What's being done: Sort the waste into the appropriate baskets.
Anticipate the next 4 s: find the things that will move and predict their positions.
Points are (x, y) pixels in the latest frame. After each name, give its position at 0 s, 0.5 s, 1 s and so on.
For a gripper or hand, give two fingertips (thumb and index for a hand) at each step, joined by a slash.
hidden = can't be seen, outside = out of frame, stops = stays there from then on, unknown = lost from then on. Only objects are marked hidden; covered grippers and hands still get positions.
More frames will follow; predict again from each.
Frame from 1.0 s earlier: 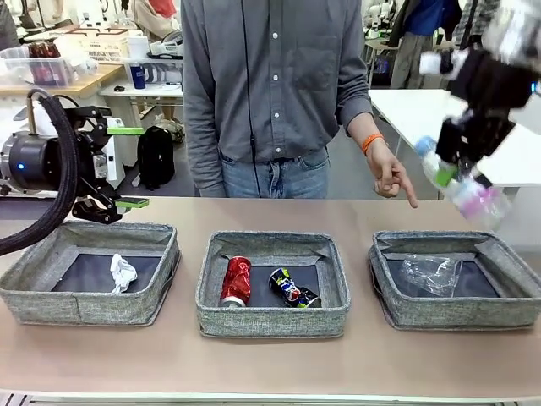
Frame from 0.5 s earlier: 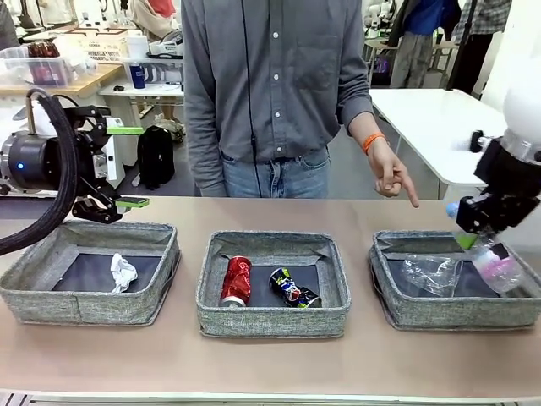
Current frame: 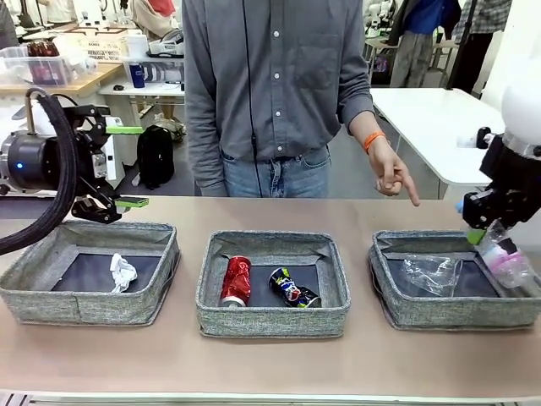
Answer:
clear plastic bottle with pink label and blue cap: (498, 246) (515, 243) (506, 257) (486, 276) (466, 279) stops
clear plastic wrapper: (432, 275) (432, 275) (428, 276) (423, 276) stops
human hand with orange wristband: (388, 187)/(418, 206) (387, 186)/(416, 205) (385, 186)/(415, 204) (375, 182)/(399, 198) (342, 171)/(340, 178) outside outside outside outside
robot's right gripper: (490, 242)/(471, 243) (514, 225)/(494, 228) (513, 226)/(485, 229) (524, 219)/(479, 223) (512, 206)/(467, 207) (435, 158)/(411, 131) (374, 154)/(376, 102) (361, 172)/(352, 122) (367, 169)/(360, 118)

